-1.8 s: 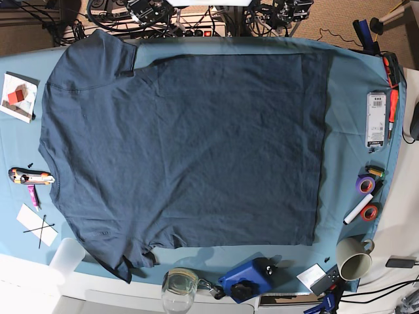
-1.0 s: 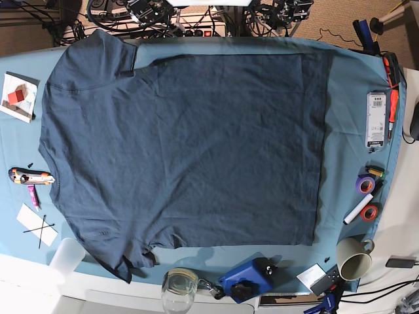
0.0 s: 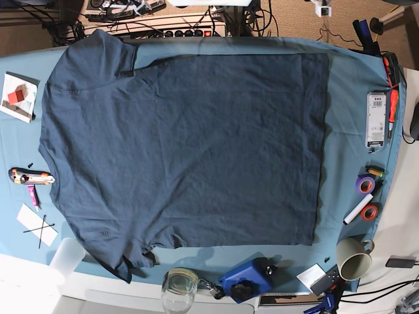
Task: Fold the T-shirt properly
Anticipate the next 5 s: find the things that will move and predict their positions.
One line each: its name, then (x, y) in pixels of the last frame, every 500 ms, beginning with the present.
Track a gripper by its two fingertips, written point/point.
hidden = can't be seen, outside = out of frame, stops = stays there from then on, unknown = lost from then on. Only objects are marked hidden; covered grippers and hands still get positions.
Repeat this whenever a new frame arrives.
robot's left gripper: (308, 1)/(307, 1) (322, 4)/(321, 4) (333, 35)/(332, 35) (333, 38)/(332, 38) (334, 40)/(333, 40) (334, 40)/(333, 40) (335, 46)/(334, 46) (335, 47)/(334, 46) (336, 70)/(334, 70) (333, 76)/(316, 77) (335, 79)/(319, 80)
robot's right gripper: outside outside (65, 29)/(65, 29) (44, 36)/(29, 40) (74, 26)/(60, 28) (80, 43)/(68, 44) (95, 41)/(87, 42) (91, 46)/(90, 46) (69, 68)/(68, 68) (70, 64)/(70, 64) (71, 61)/(71, 61)

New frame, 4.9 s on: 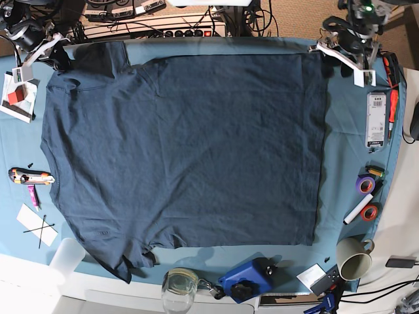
dark blue T-shirt: (181, 153) (181, 152) (181, 151) (187, 145) (193, 143) (193, 152) (193, 160) (192, 168) (191, 176) (191, 180) (190, 183)
robot's left gripper: (342, 78)/(325, 80) (326, 79)/(312, 81) (312, 72)/(311, 72) (337, 54)/(336, 54) (343, 68)/(342, 69) (352, 89)/(351, 90) (355, 102)/(354, 102) (341, 123)/(340, 123) (344, 146)/(343, 146) (340, 168)/(339, 169) (325, 174)/(324, 174)
robot's right gripper: (71, 61)/(71, 61) (72, 58)/(71, 58) (72, 61)/(72, 61) (60, 46)/(60, 46) (58, 59)/(58, 59) (60, 82)/(59, 82) (63, 105)/(63, 105) (62, 116)/(62, 116) (72, 146)/(71, 146) (81, 172)/(81, 172) (74, 174)/(73, 174)

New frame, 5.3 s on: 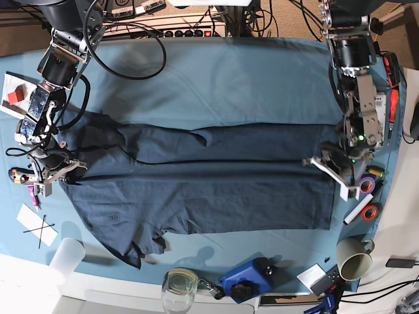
robot's left gripper: (330, 180)/(329, 180) (330, 184)/(324, 184) (330, 197)/(312, 197) (359, 165)/(342, 165) (370, 128)/(354, 126) (369, 129)/(352, 128) (363, 138)/(346, 138) (342, 146)/(330, 148) (344, 148)/(332, 150) (335, 146)/(334, 147) (337, 138)/(336, 138)
robot's right gripper: (74, 175)/(73, 175) (79, 175)/(76, 174) (69, 188)/(60, 187) (44, 158)/(37, 154) (55, 123)/(43, 119) (72, 127)/(64, 122) (78, 127)/(70, 122) (80, 126)/(73, 121) (80, 126)/(73, 120) (78, 122)/(77, 121) (76, 118)/(74, 117)

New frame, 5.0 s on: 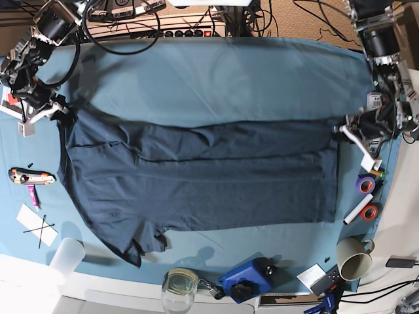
dark blue T-shirt: (192, 178) (197, 160) (197, 136) (198, 121) (200, 117) (200, 117) (200, 117) (200, 117) (201, 117) (202, 114) (202, 112)
robot's left gripper: (337, 138)/(336, 138) (344, 112)/(343, 112) (346, 86)/(345, 86) (360, 78)/(359, 78) (371, 84)/(359, 82) (382, 125)/(369, 122) (359, 139)/(345, 135) (359, 139)/(345, 135) (352, 140)/(338, 137) stops
robot's right gripper: (76, 118)/(74, 117) (73, 104)/(72, 104) (67, 79)/(66, 79) (63, 72)/(62, 72) (52, 84)/(47, 82) (29, 121)/(24, 119) (60, 168)/(50, 167) (96, 170)/(86, 170) (112, 157)/(111, 157) (97, 131)/(96, 131) (90, 122)/(88, 123)

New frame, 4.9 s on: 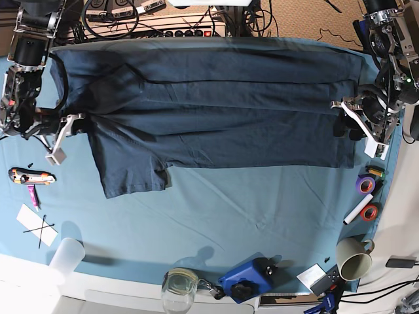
dark blue T-shirt: (202, 112) (202, 112) (202, 112) (202, 112) (202, 112) (202, 112) (203, 111) (202, 110) (202, 108) (203, 104) (204, 94)
robot's left gripper: (351, 140)/(336, 137) (351, 141)/(337, 138) (351, 141)/(337, 138) (351, 142)/(337, 139) (357, 163)/(343, 160) (353, 160)/(340, 160) (336, 156)/(335, 156) (339, 157)/(339, 157) (336, 161)/(336, 161) (343, 144)/(342, 143) (354, 122)/(353, 122)
robot's right gripper: (92, 120)/(91, 120) (69, 150)/(62, 150) (92, 167)/(82, 168) (120, 177)/(112, 176) (125, 172)/(117, 171) (125, 171)/(118, 170) (127, 165)/(126, 165) (123, 182)/(122, 182) (105, 178)/(104, 178) (99, 163)/(98, 163) (103, 135)/(102, 136)

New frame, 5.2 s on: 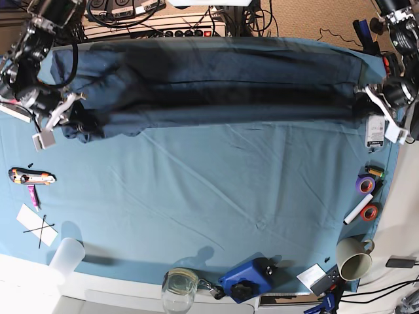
dark blue T-shirt: (204, 89) (204, 88) (204, 88) (204, 88) (204, 88) (203, 88) (202, 88) (197, 88) (173, 88) (158, 88) (156, 88)
robot's left gripper: (357, 118)/(357, 118) (354, 104)/(353, 103) (362, 106)/(347, 103) (359, 104)/(345, 103) (355, 96)/(342, 98) (336, 94)/(332, 94) (336, 114)/(335, 113) (325, 106)/(323, 105) (252, 90)/(250, 89) (193, 96)/(191, 95) (183, 104)/(164, 92)
robot's right gripper: (97, 123)/(96, 123) (101, 92)/(100, 93) (105, 91)/(99, 93) stops

